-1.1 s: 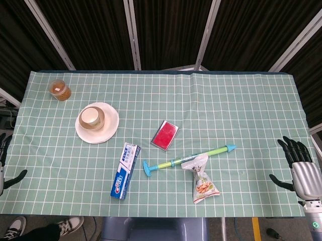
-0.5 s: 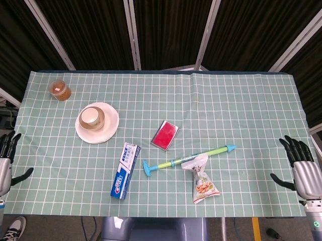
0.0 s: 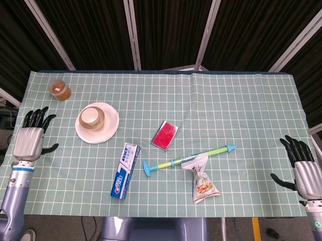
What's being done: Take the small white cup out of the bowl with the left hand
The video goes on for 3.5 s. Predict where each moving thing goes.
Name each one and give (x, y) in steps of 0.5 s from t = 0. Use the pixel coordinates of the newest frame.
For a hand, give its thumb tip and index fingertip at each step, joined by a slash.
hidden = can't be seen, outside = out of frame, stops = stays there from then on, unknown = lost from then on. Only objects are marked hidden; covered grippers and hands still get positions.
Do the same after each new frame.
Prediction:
small white cup: (91, 117) (91, 117) (91, 117) (91, 117) (88, 117) (90, 121) (99, 147) (104, 161)
left robot hand: (57, 145)/(55, 116) (74, 130)/(74, 114) (84, 127)/(85, 116) (87, 125)/(87, 120) (84, 126)/(85, 123) (84, 131)/(85, 128) (91, 156)/(93, 153) (97, 169)/(99, 166)
right robot hand: (271, 174)/(280, 139) (275, 173)/(286, 137) (277, 171)/(290, 136) (279, 171)/(291, 136) (278, 171)/(290, 136) (277, 172)/(289, 136) stops

